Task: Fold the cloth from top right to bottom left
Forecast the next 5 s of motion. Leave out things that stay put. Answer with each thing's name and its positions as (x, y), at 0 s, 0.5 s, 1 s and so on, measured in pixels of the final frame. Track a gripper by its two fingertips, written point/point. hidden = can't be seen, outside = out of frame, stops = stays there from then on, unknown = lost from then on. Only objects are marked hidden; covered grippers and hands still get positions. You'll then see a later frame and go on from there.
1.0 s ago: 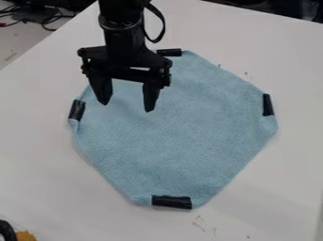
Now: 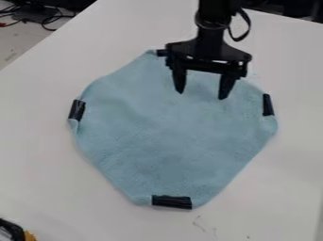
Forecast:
light blue cloth with black taped corners: (172, 126) (172, 126) (172, 126) (172, 126) (172, 126) (172, 126) (172, 125) (168, 121) (158, 117) (142, 121) (136, 120)
black robot gripper: (180, 94)/(221, 100) (220, 92)/(259, 98) (245, 96)/(283, 102) (250, 106)/(286, 112) (251, 115)/(286, 120) (254, 115)/(274, 117) (254, 105)/(266, 105) (242, 83)/(251, 83) (206, 56)/(216, 56) (145, 53)/(155, 51) (100, 69)/(110, 67)

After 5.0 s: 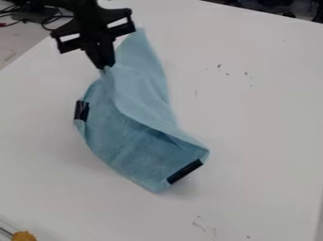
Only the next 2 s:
light blue cloth with black taped corners: (136, 120) (132, 121) (129, 122) stops
black robot gripper: (100, 69)/(110, 67) (81, 92)/(102, 84) (61, 114)/(94, 101) (92, 89)/(127, 82) (122, 64)/(160, 64)

